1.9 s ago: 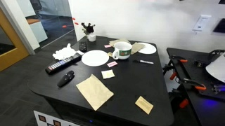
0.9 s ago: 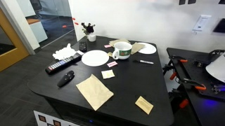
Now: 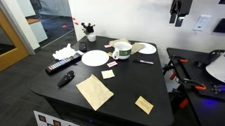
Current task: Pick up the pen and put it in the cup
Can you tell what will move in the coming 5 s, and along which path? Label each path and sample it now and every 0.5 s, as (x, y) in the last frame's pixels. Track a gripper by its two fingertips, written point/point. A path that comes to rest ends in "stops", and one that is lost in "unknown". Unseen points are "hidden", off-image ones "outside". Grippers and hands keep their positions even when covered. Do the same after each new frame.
gripper: (171, 23)/(177, 26) (163, 32)/(166, 37) (158, 39)/(162, 46) (155, 45)/(158, 52) (153, 50)/(154, 58) (152, 52)/(153, 60) (150, 53)/(151, 60) (147, 54)/(148, 62) (144, 56)/(145, 64) (142, 59)/(142, 64) (141, 62)/(141, 63)

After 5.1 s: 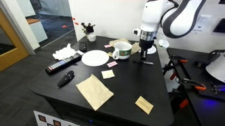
black and white marker pen: (143, 63) (147, 58) (150, 53) (146, 44) (142, 34) (137, 30) (135, 28) (133, 26) (131, 25) (130, 25) (129, 28)
gripper: (141, 62)/(141, 63) (145, 60)/(145, 61) (148, 53)/(148, 54) (145, 45)/(145, 46) (140, 35)/(140, 36) (134, 29)/(134, 30) (133, 29)/(133, 30) (132, 27)/(131, 28) (130, 25)/(129, 26) (130, 24)/(128, 25) (129, 27)/(127, 28)

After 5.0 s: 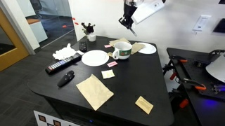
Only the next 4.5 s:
black and white marker pen: (129, 28) (129, 32) (128, 35) (126, 38) (124, 41) (123, 44) (122, 46) stops
gripper: (129, 27)/(127, 28) (129, 31)/(128, 32) (129, 32)/(127, 33) (127, 34)/(126, 35) (126, 38)/(124, 39) (125, 38)/(121, 40) (128, 36)/(117, 41) (127, 30)/(114, 35) (131, 19)/(118, 26) (134, 13)/(123, 21)

